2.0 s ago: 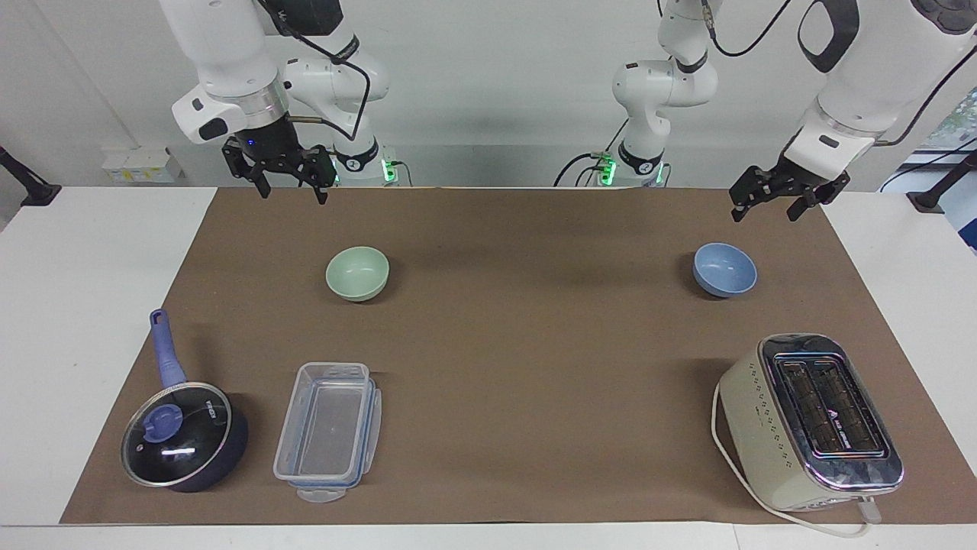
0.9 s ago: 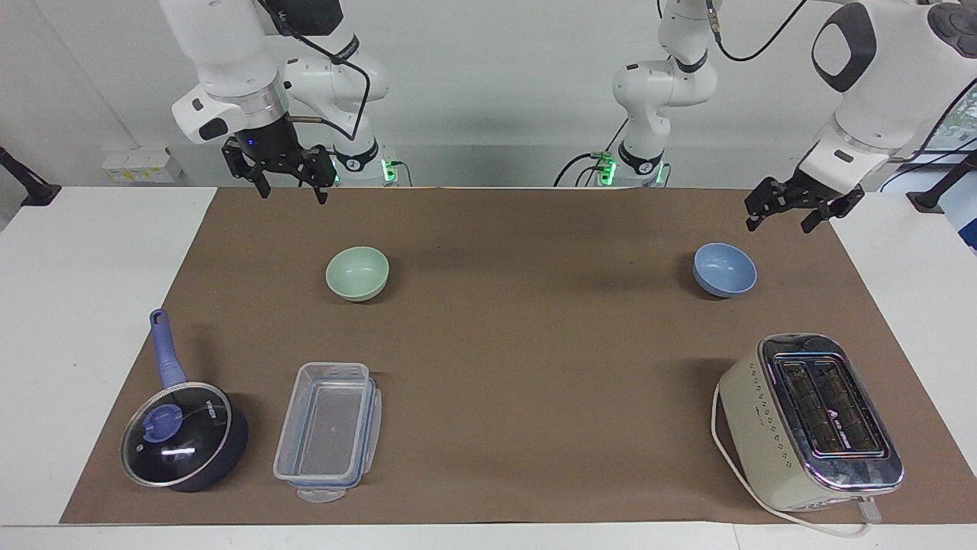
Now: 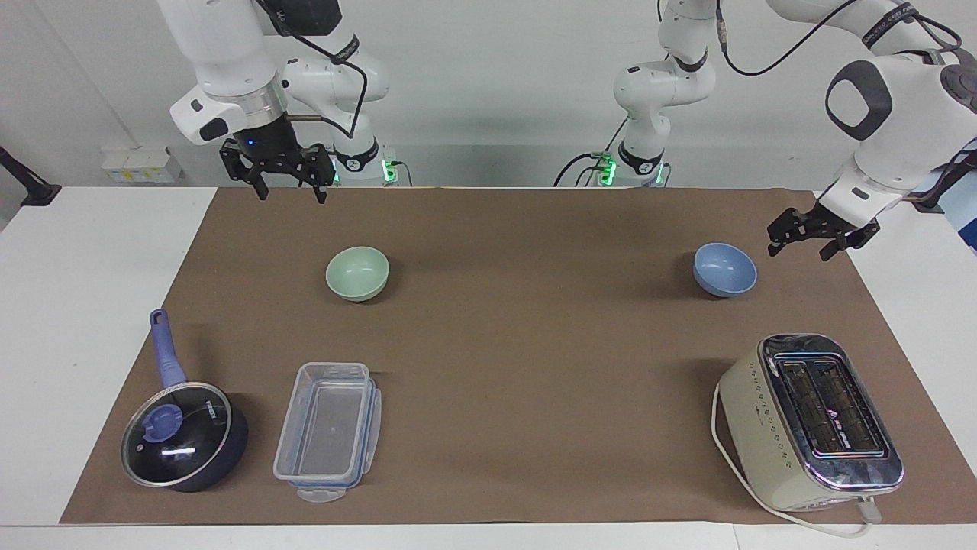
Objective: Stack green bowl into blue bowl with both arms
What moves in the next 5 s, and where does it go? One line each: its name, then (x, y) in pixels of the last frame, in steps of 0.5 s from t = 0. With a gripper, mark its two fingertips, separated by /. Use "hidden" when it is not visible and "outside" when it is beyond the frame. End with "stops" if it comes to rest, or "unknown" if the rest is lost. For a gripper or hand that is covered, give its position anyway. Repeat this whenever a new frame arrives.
blue bowl: (725, 270) (725, 270) (725, 270) (725, 270) (725, 270) (729, 263) (730, 251) (697, 247) (637, 244) (572, 244) (539, 247)
robot's left gripper: (774, 252)/(822, 256) (762, 260)/(807, 263) (750, 266)/(791, 271) (732, 272)/(770, 277) (738, 278)/(748, 280) (755, 272)/(757, 272) (768, 254)/(769, 254) (735, 254)/(737, 255) (666, 254)/(668, 254) (595, 252)/(597, 253) (556, 253)/(558, 254)

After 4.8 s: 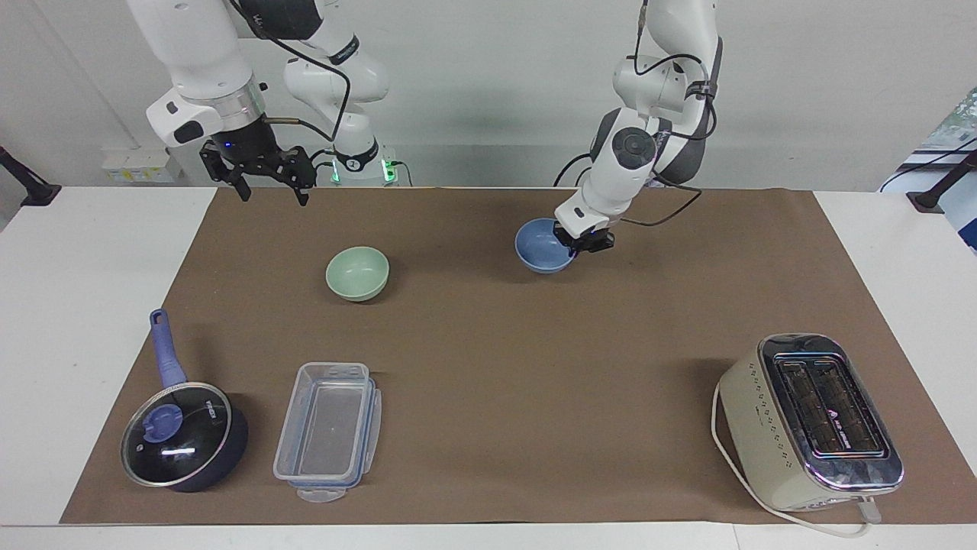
green bowl: (357, 273) (357, 273) (357, 273) (357, 273) (357, 273) (357, 273) (357, 273) (358, 275) (380, 261) (447, 237) (499, 230)
robot's left gripper: (569, 254)/(570, 255) (552, 255)/(556, 255) (548, 250)/(581, 256) (613, 250)/(654, 253) (694, 254)/(739, 253) (739, 230)/(788, 230) stops
robot's right gripper: (249, 197)/(303, 201) (249, 197)/(303, 201) (252, 205)/(305, 209) (263, 241)/(312, 241) (284, 271)/(327, 271) (297, 277)/(337, 277) (309, 281)/(342, 280) (330, 282)/(333, 281) (339, 268)/(341, 268) (413, 245)/(414, 245) (483, 225)/(485, 225)

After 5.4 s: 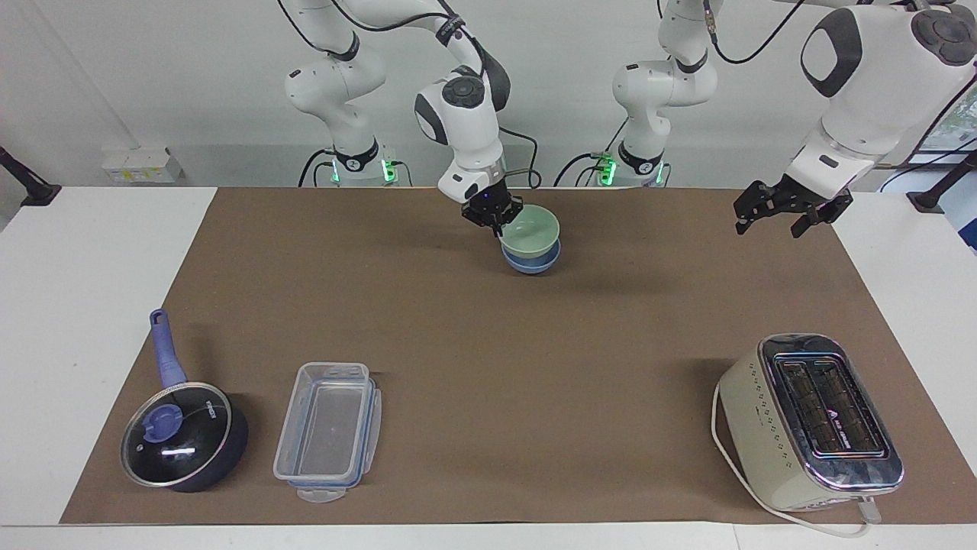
robot's right gripper: (498, 234)/(500, 234) (501, 237)/(503, 236) (502, 239)/(504, 239) (502, 240)/(505, 240) (497, 242)/(511, 240) (462, 240)/(498, 238) (368, 245)/(410, 246) (277, 231)/(322, 234) (232, 190)/(286, 196) (224, 190)/(279, 197) (232, 188)/(287, 195)

